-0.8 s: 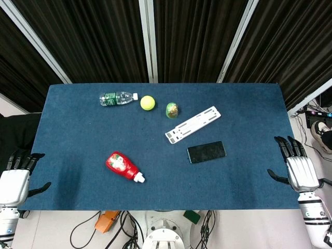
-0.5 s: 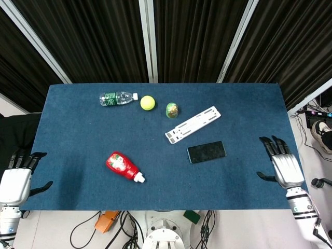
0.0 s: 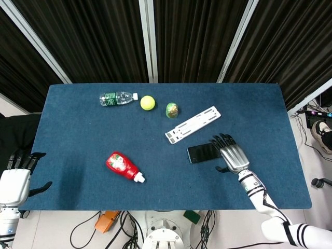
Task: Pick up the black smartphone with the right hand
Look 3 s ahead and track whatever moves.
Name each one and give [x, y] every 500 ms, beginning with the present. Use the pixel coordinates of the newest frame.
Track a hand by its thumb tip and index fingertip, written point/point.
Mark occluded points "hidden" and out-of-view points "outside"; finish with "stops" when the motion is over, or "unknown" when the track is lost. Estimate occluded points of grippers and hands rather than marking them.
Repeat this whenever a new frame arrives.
black smartphone with teal back: [206, 152] [206, 152] [206, 152] [209, 153] [217, 153] [212, 147] [207, 142]
right robot hand: [216, 168]/[210, 141] [212, 164]/[206, 142] [212, 162]/[205, 142] [214, 160]/[206, 144] [221, 158]/[213, 146] [215, 152]/[205, 135] [214, 148]/[203, 129]

